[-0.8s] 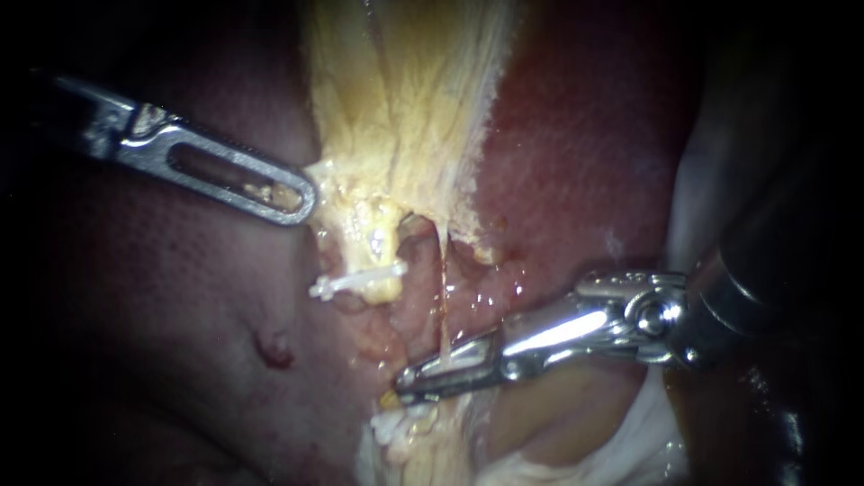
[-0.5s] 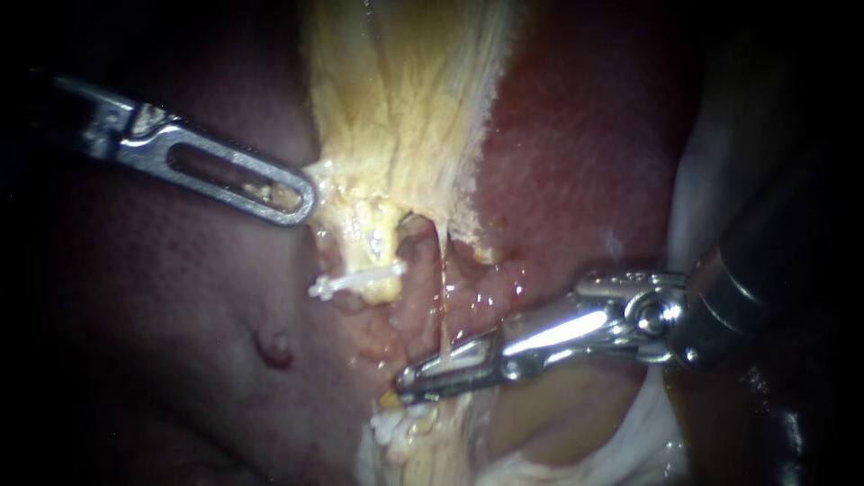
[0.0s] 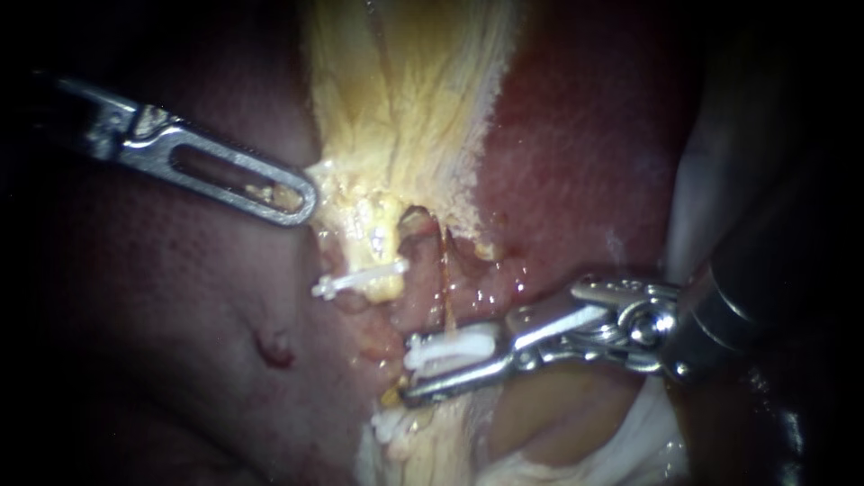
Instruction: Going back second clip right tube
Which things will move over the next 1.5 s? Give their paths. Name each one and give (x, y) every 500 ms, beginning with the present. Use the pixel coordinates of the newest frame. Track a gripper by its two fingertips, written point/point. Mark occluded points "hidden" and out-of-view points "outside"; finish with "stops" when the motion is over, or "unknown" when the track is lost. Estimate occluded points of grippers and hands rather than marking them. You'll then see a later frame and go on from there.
left gripper: (313, 207)/(309, 203) (320, 215)/(316, 210) (328, 223)/(324, 218) (333, 229)/(329, 224)
right gripper: (410, 343)/(406, 397) (455, 305)/(453, 368) (499, 267)/(500, 340) (535, 236)/(537, 317)

